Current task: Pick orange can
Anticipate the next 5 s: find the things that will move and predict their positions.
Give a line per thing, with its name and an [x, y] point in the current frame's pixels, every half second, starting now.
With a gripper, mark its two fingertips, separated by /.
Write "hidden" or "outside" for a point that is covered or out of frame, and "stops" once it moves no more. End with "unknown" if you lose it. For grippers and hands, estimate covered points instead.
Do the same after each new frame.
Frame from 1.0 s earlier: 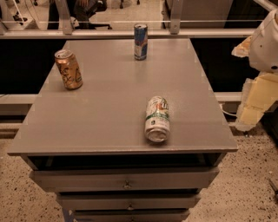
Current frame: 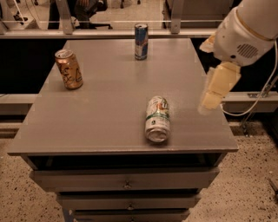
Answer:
orange can: [69, 70] [69, 70] [69, 70] [69, 70] [69, 70] [69, 70] [69, 70] [69, 70] [69, 70] [70, 67] [80, 57]
robot gripper: [204, 111]/[201, 48] [168, 100]/[171, 44] [145, 94]/[156, 39] [135, 90]/[147, 39] [113, 85]/[126, 39] [91, 82]/[106, 42] [72, 83]/[89, 47] [62, 84]/[80, 48] [53, 84]/[71, 51] [57, 75]/[69, 53] [67, 62]/[78, 46]

